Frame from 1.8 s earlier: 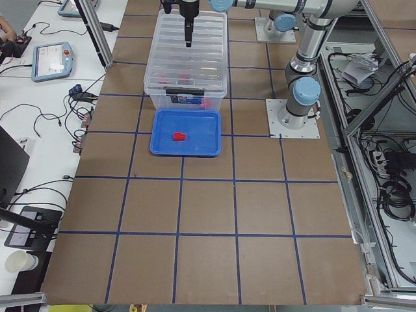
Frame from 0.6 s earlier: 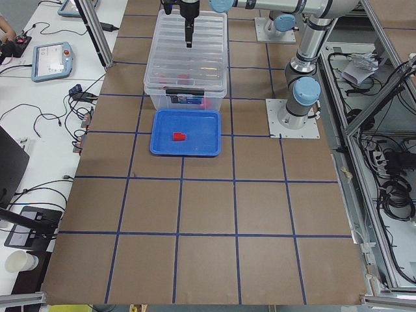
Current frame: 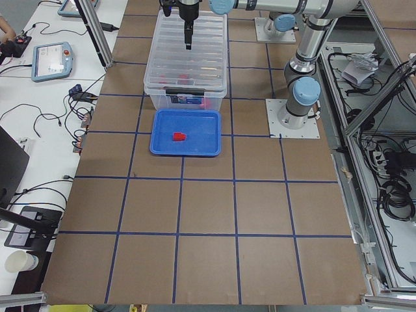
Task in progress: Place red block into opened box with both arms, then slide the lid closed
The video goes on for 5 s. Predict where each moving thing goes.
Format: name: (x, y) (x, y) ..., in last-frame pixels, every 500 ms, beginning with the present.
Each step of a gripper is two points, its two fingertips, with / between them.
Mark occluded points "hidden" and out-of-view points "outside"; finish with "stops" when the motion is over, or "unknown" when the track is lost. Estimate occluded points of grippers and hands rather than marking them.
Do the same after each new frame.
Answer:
red block: (179, 136) (179, 136) (179, 136) (179, 136) (179, 136) (179, 136) (178, 131) (173, 100) (173, 81) (178, 71) hidden
clear plastic lid: (188, 50) (188, 50) (188, 49) (189, 48) (189, 43) (190, 38) (191, 33) (191, 26) stops
robot's left gripper: (189, 50)/(190, 37) (184, 67)/(186, 52) (176, 103)/(181, 87) (174, 129)/(179, 113) (177, 138)/(180, 123) (176, 142)/(179, 127) (174, 137)/(175, 131) (165, 110)/(166, 104) (173, 74)/(173, 69) (176, 72)/(177, 67) (180, 84)/(181, 79)
robot's right gripper: (201, 3)/outside (193, 8)/outside (192, 15)/(193, 6) (191, 15)/(192, 6) (190, 12)/(191, 3) (189, 7)/outside (189, 1)/outside outside outside stops

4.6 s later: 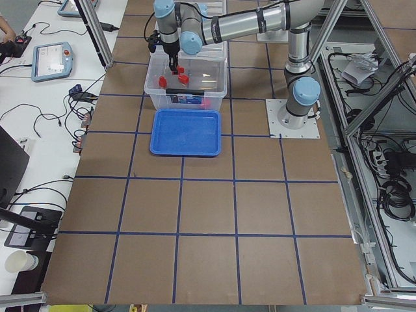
robot's left gripper: (176, 73)/(177, 68) (181, 85)/(181, 80) (185, 91)/(185, 86) (185, 95)/(185, 90) (181, 93)/(182, 83) (178, 82)/(178, 69) (181, 66)/(182, 53) (184, 59)/(185, 45) stops

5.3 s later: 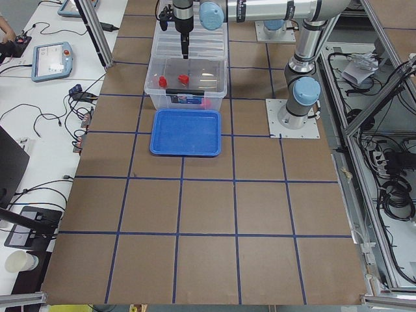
clear plastic lid: (191, 25) (191, 30) (190, 36) (189, 44) (189, 47) stops
robot's right gripper: outside outside (189, 2)/outside (188, 8)/outside (188, 10)/(190, 1) (188, 11)/(190, 2) (187, 4)/outside outside outside stops

